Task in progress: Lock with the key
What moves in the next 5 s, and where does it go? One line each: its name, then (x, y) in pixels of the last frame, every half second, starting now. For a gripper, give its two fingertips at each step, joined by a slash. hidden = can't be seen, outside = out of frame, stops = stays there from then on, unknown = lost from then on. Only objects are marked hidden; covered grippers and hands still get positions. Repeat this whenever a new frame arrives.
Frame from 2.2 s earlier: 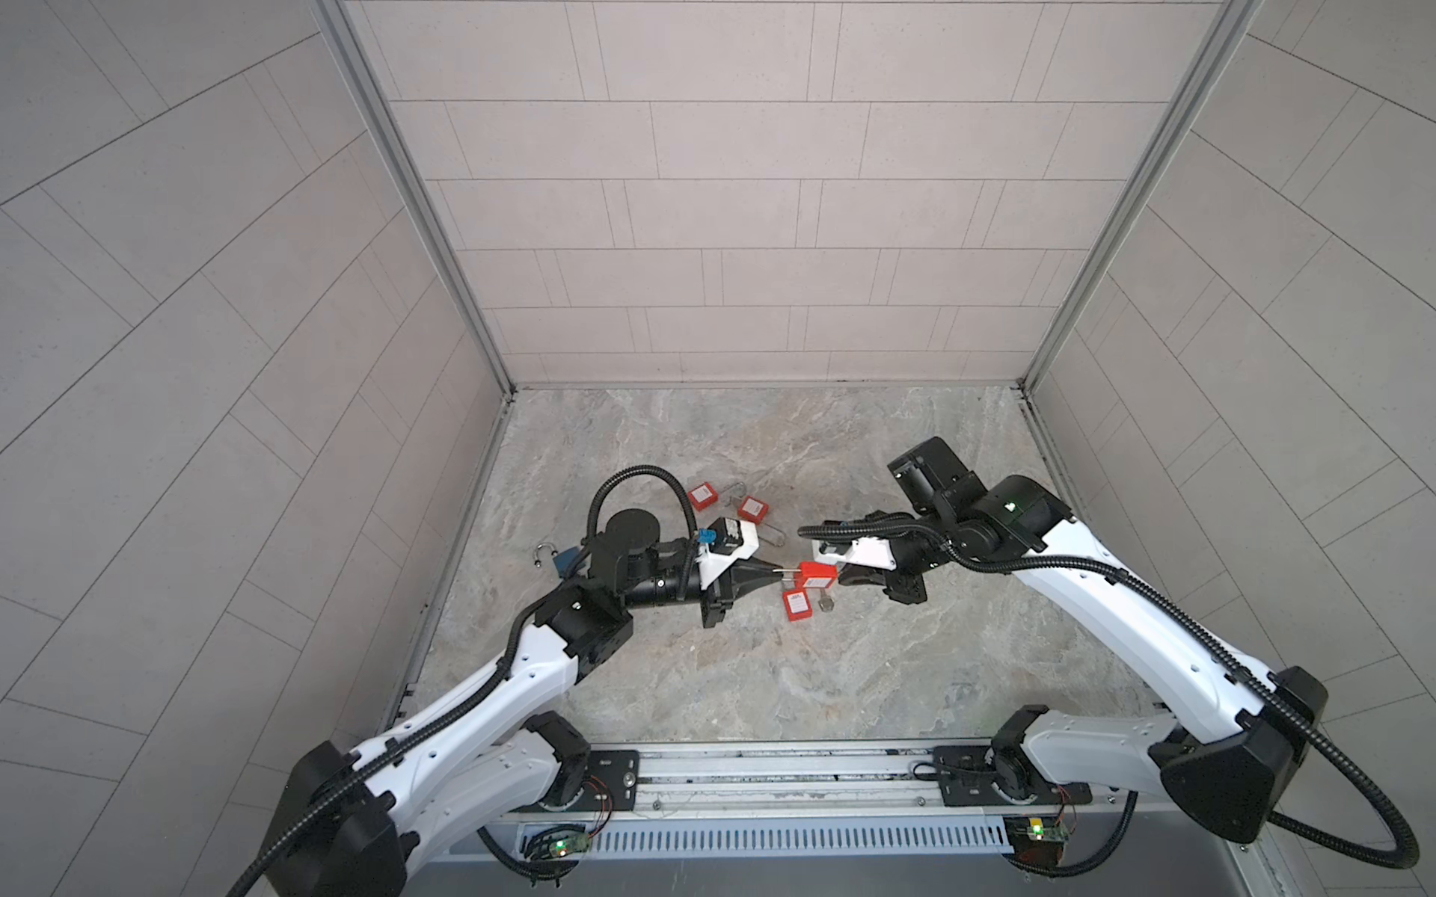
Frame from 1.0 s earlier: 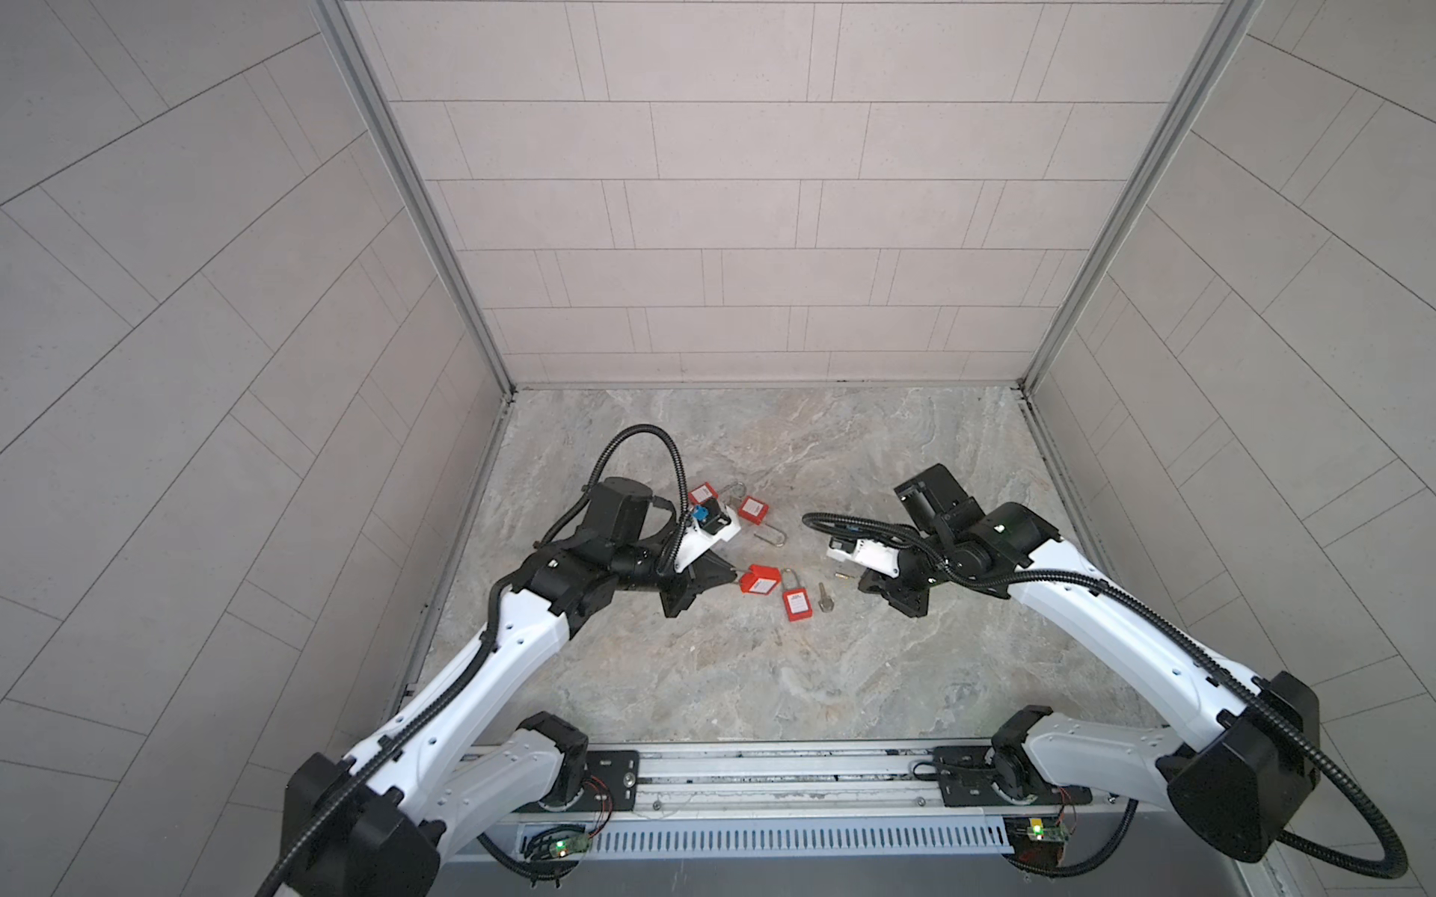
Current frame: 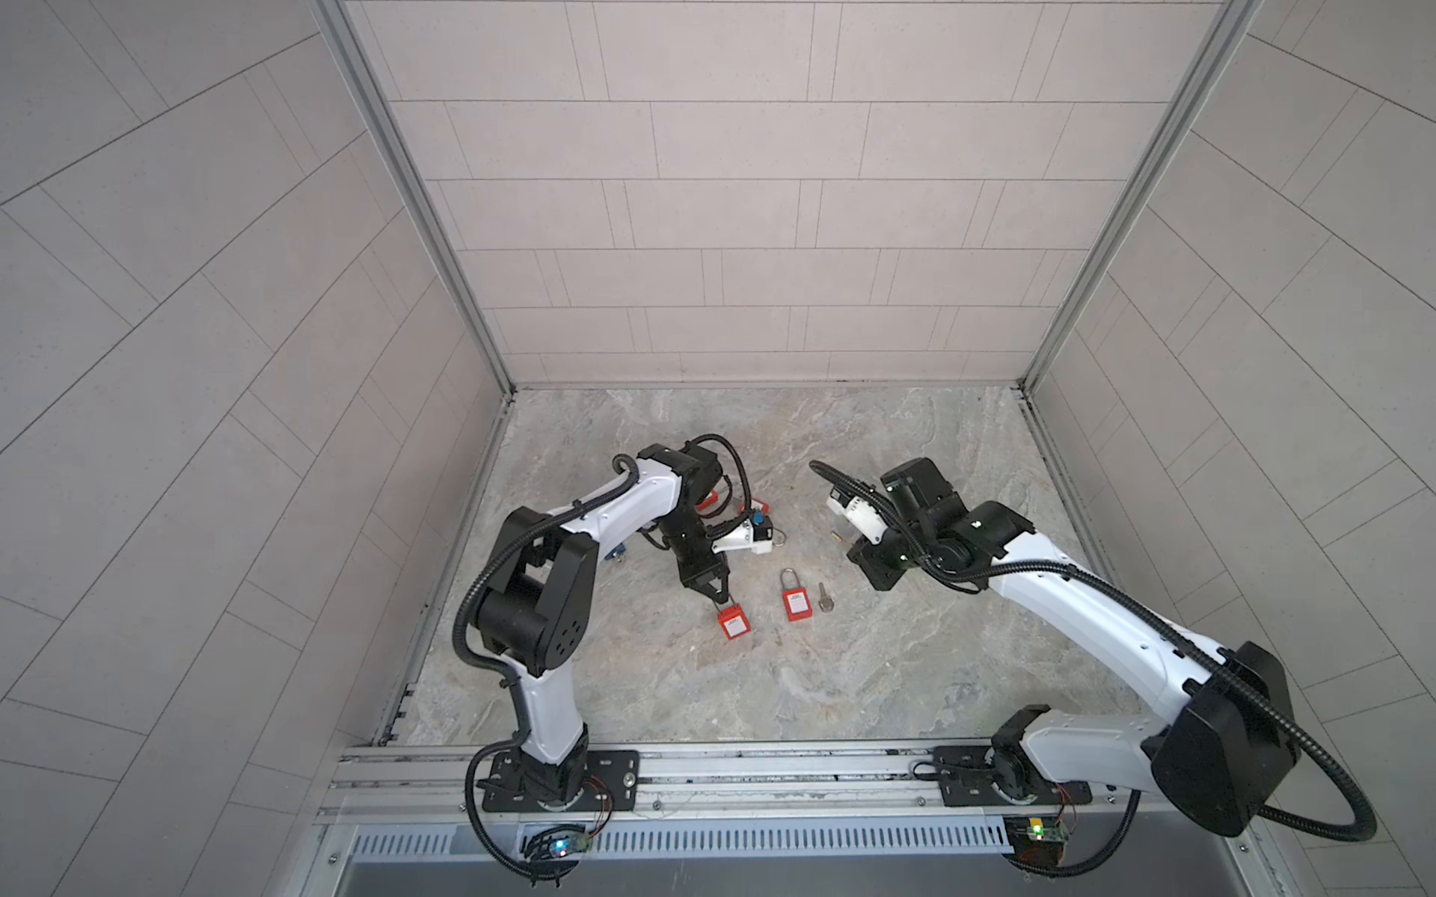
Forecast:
left gripper: (727, 597)/(720, 601) (731, 594)/(725, 597) (740, 585)/(730, 587) (721, 546)/(706, 554) (695, 522)/(681, 536) stops
right gripper: (848, 556)/(855, 549) (839, 561)/(846, 554) (832, 565)/(838, 558) (811, 583)/(818, 578) (780, 603)/(787, 599) (766, 613)/(772, 610) (760, 613)/(771, 610) (753, 571)/(770, 581) (754, 524)/(773, 540) (753, 503)/(771, 520) (744, 509)/(762, 527)

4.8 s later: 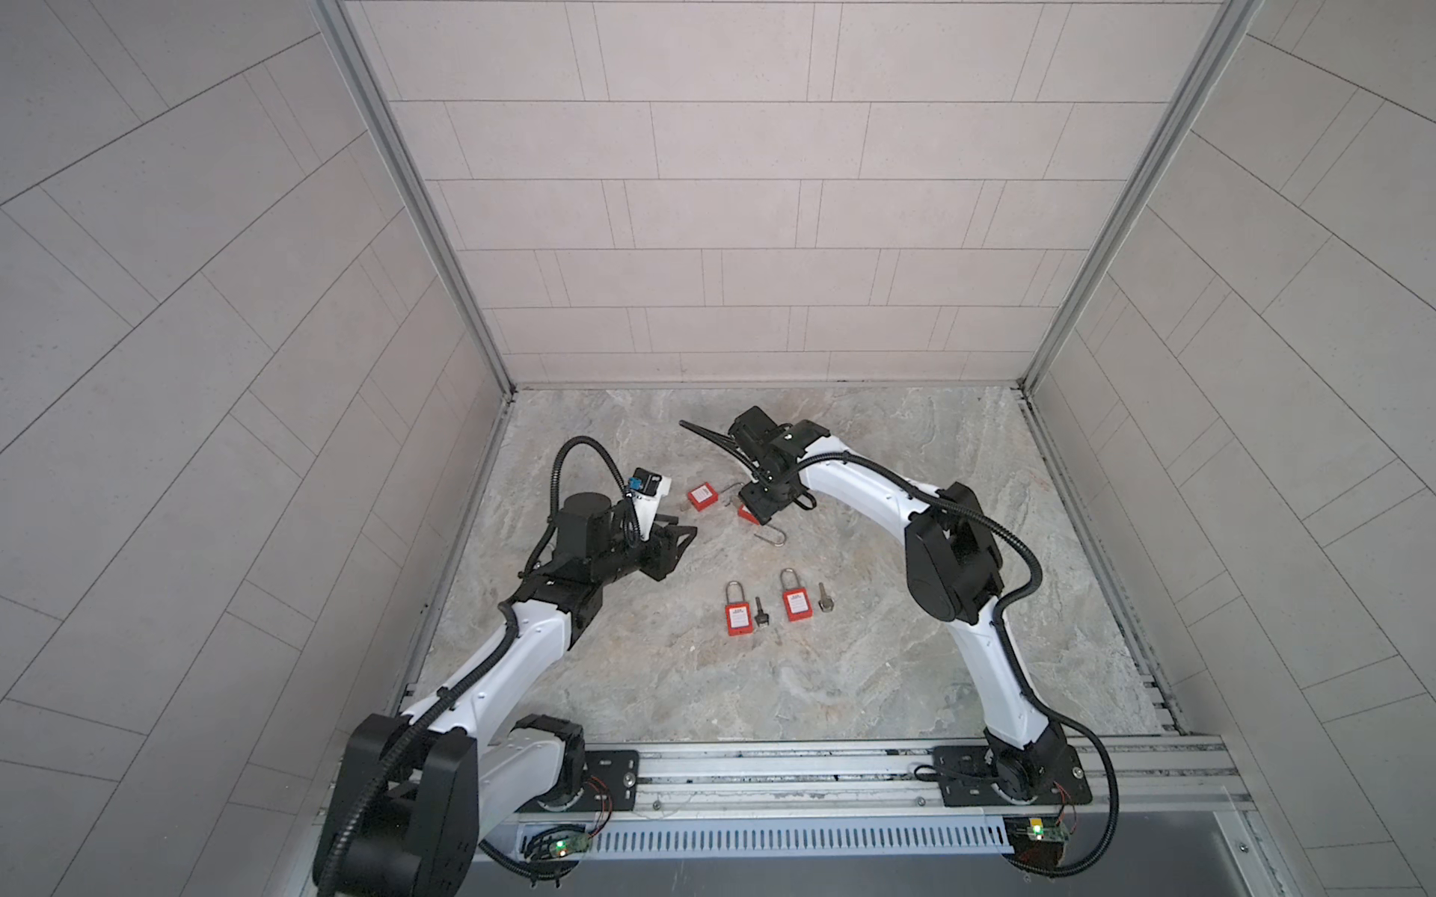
right gripper: (745, 505)/(763, 523) (746, 523)/(764, 542) (743, 530)/(758, 550) (716, 543)/(729, 563) (734, 513)/(749, 533) (739, 517)/(753, 537) (732, 529)/(744, 549) (701, 539)/(712, 561) (692, 523)/(706, 543) (703, 504)/(719, 522) (711, 508)/(727, 527)

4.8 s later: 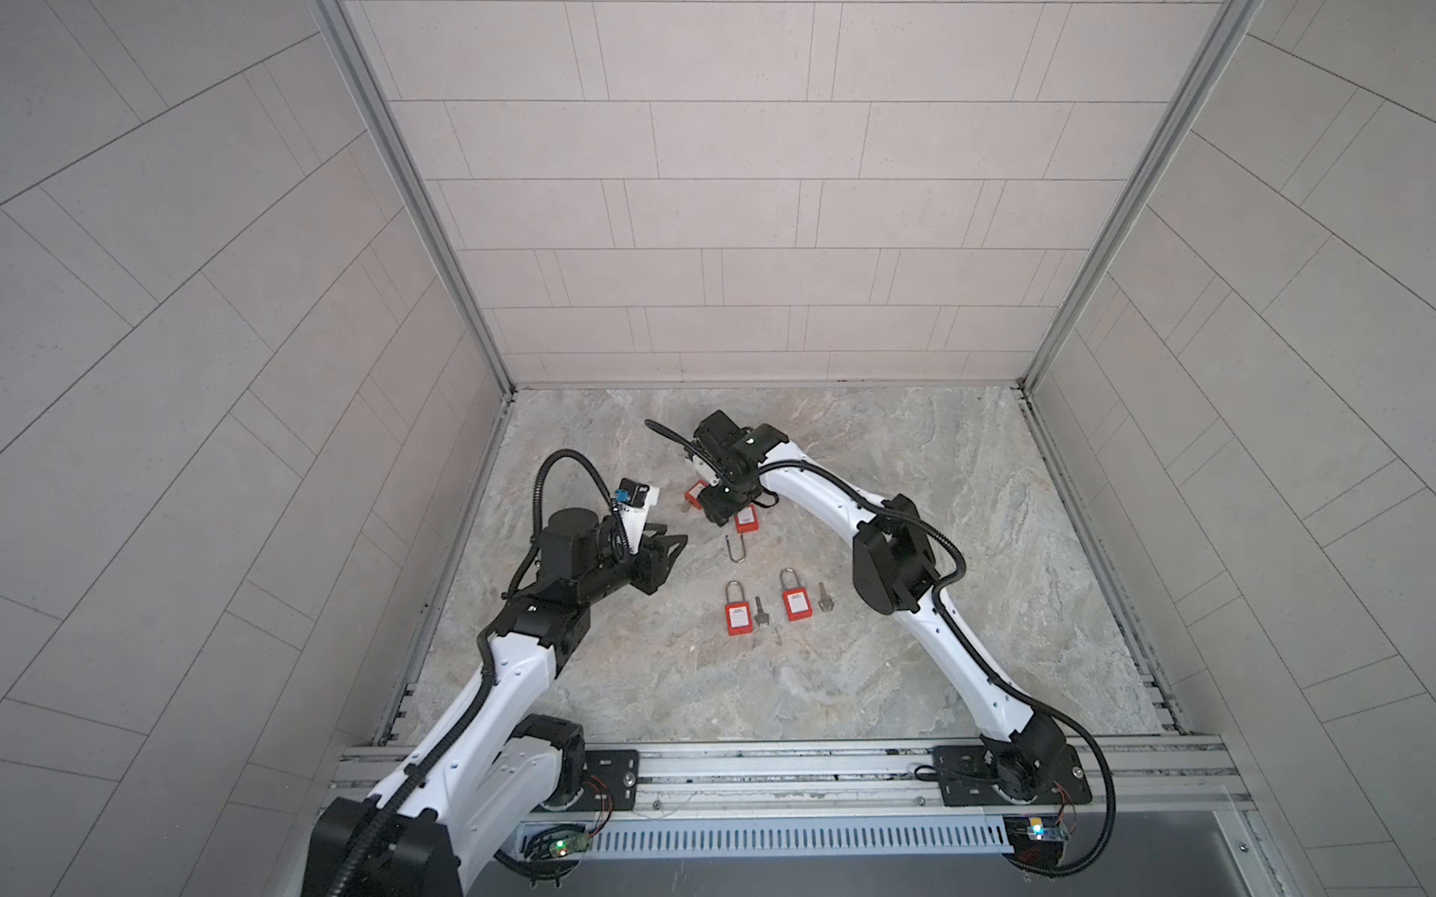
red padlock: (743, 527) (747, 525) (763, 540) (763, 538) (763, 538) (761, 538) (756, 536) (754, 531) (756, 543) (749, 567) (749, 563)
left gripper: (687, 536)/(675, 554) (689, 536)/(675, 554) (687, 536)/(675, 554) (687, 534)/(673, 552) (684, 534)/(673, 552) (684, 536)/(673, 554) (682, 538)/(671, 556) (684, 538)/(671, 556) (698, 545)/(720, 581) (709, 563)/(727, 592) (711, 565)/(720, 576)
right gripper: (705, 507)/(720, 525) (720, 509)/(738, 529) (738, 527)/(749, 543) (761, 525)/(781, 536) (774, 523)/(783, 538) (767, 527)/(776, 545) (763, 529)/(772, 547) (765, 525)/(772, 540) (770, 536)/(774, 554) (765, 561)/(767, 579) (763, 558)/(765, 576)

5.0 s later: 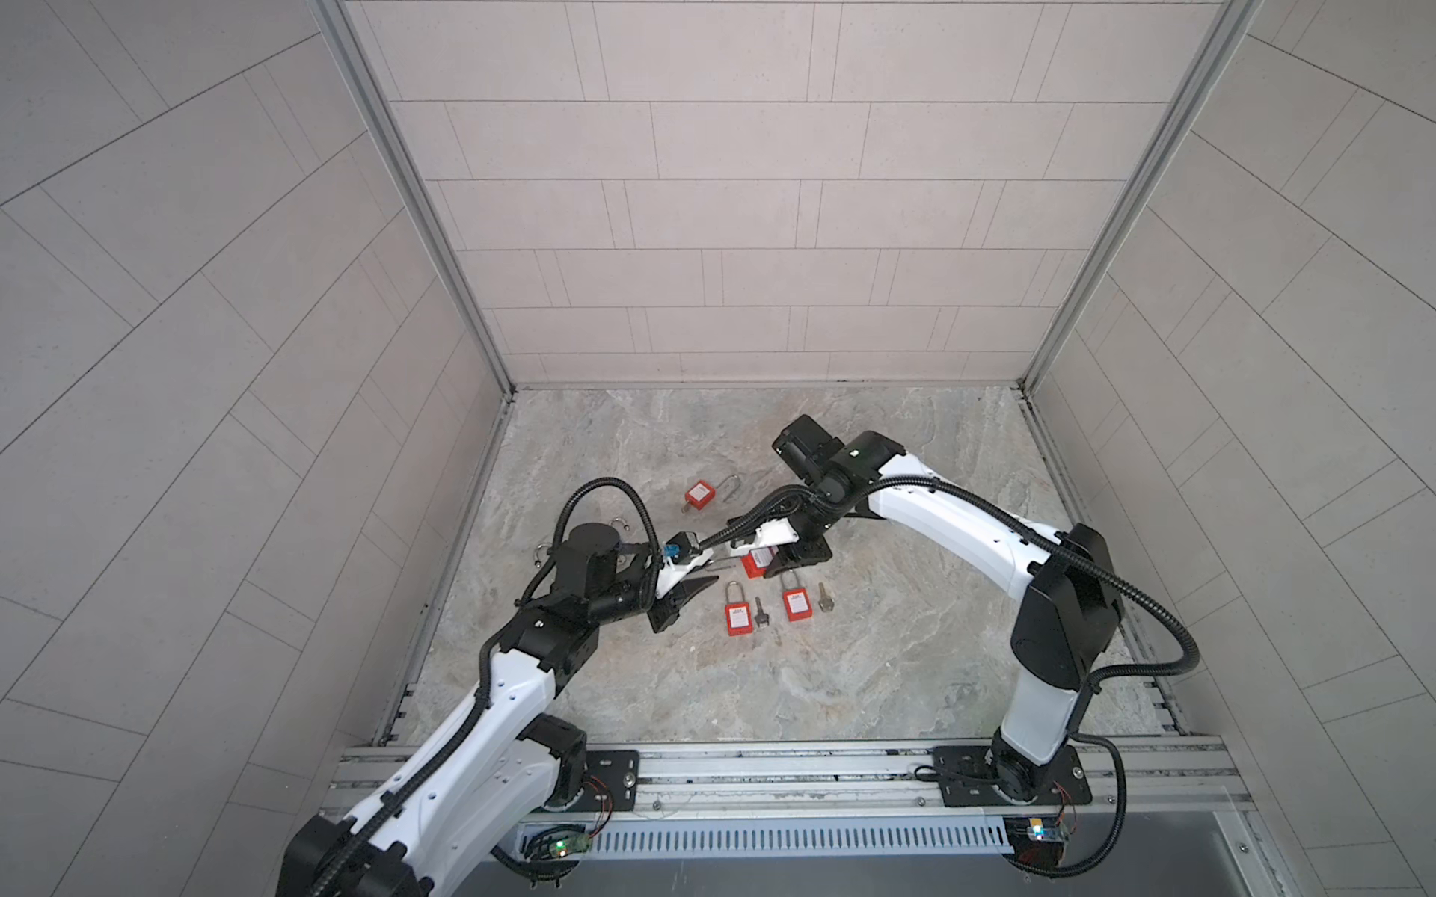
red padlock: (749, 563) (752, 567) (763, 560) (772, 559) (772, 564) (772, 567) (775, 564) (781, 558) (790, 549) stops
left gripper: (711, 565)/(720, 576) (716, 567)/(720, 576) (730, 563)/(731, 570) (739, 565)/(739, 572) (743, 568)/(743, 574) (748, 569)/(748, 576) (754, 568)/(754, 575) (759, 561)/(759, 568) (763, 552)/(763, 558) stops
right gripper: (763, 558)/(765, 576) (767, 563)/(770, 581) (776, 557)/(775, 575) (788, 552)/(785, 570) (789, 557)/(787, 575) (790, 560)/(788, 578) (793, 559)/(791, 577) (799, 557)/(797, 573) (828, 541)/(827, 554) stops

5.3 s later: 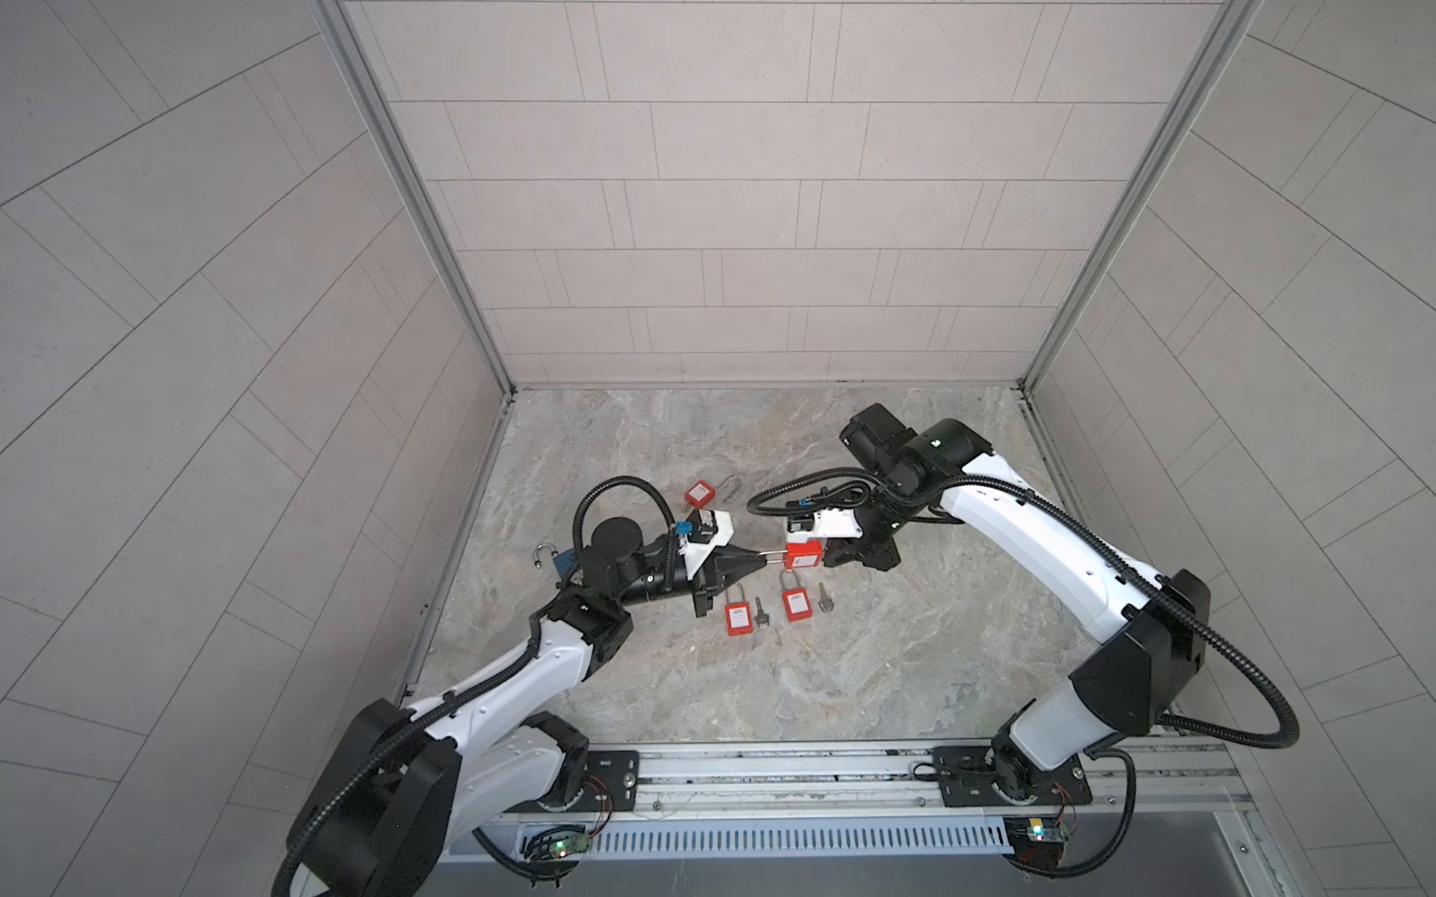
small metal key: hidden (817, 558) (808, 560) (813, 561) (822, 558) (824, 552) (825, 551) (831, 550) (842, 541) hidden hidden
left gripper: (767, 554)/(767, 561) (757, 562)/(757, 571) (746, 573)/(748, 580) (752, 570)/(753, 577) (762, 561)/(762, 567) (764, 552)/(765, 559) (764, 549)/(765, 556) (763, 546)/(763, 553) (761, 543)/(761, 549) (767, 537)/(764, 543) (771, 530)/(765, 536)
right gripper: (826, 549)/(823, 563) (819, 554)/(817, 567) (813, 560)/(810, 574) (818, 561)/(814, 573) (827, 557)/(823, 566) (829, 551)/(825, 561) (829, 549)/(825, 561) (842, 549)/(838, 561) (859, 542)/(853, 552) (872, 529)/(865, 537) (872, 526)/(866, 533)

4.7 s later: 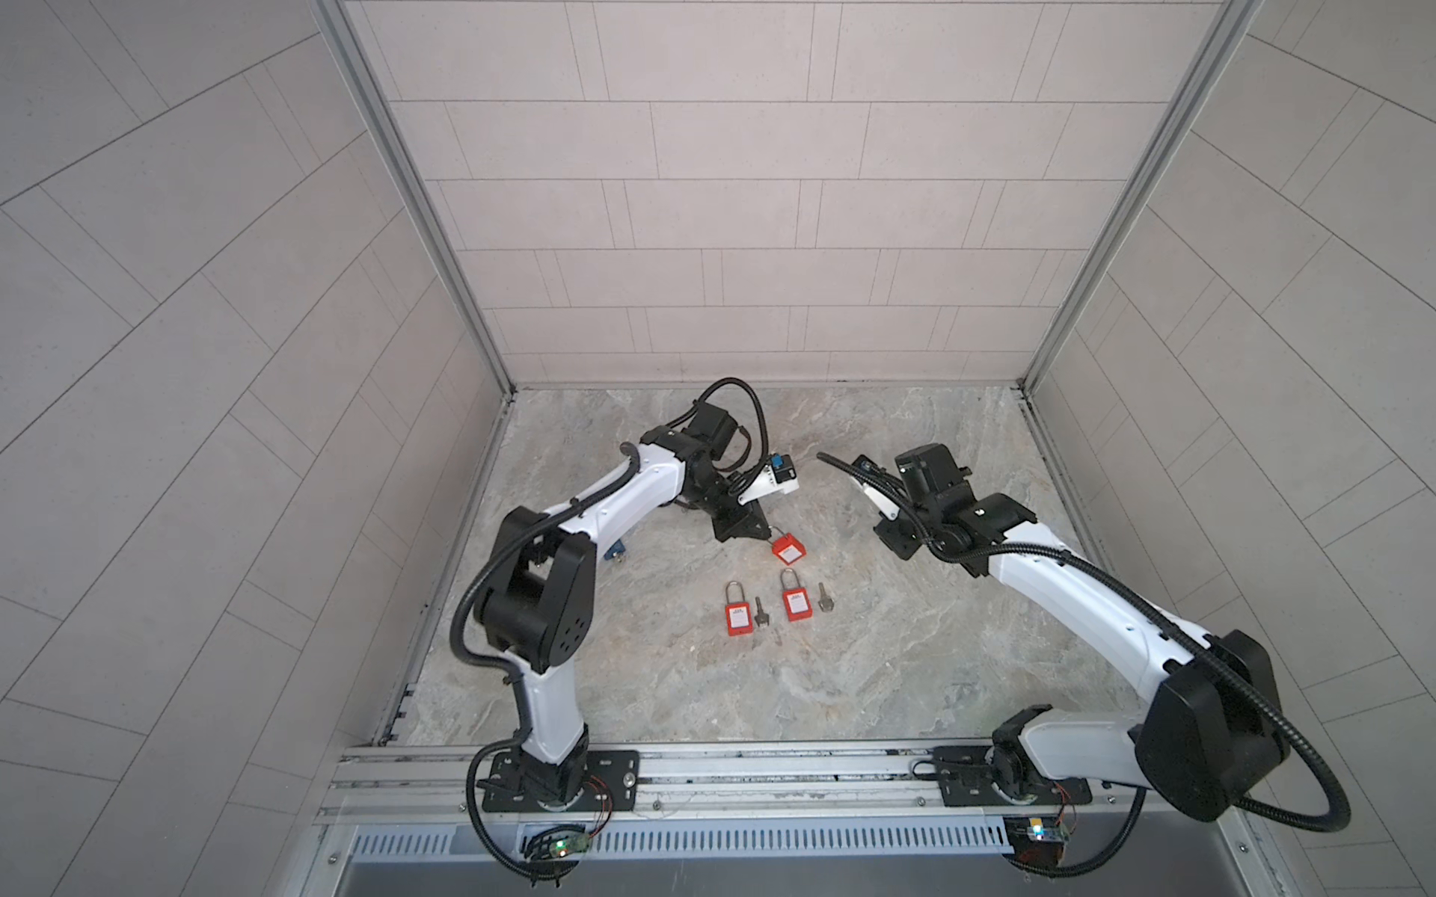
left gripper: (772, 531)/(767, 538) (770, 529)/(763, 534) (774, 523)/(768, 527) (779, 521)/(772, 526) (775, 500)/(763, 507) (754, 462)/(740, 475) (696, 491)/(682, 509) (691, 496)/(680, 514) (697, 499)/(684, 517) (702, 494)/(690, 514) (714, 473)/(702, 493)
right gripper: (880, 523)/(873, 529) (866, 529)/(859, 536) (858, 524)/(853, 531) (854, 523)/(848, 529) (848, 525)/(842, 531) (837, 531)/(832, 536) (814, 549)/(808, 552) (810, 552)/(803, 552) (816, 546)/(805, 544) (818, 523)/(805, 513) (823, 505)/(810, 493)

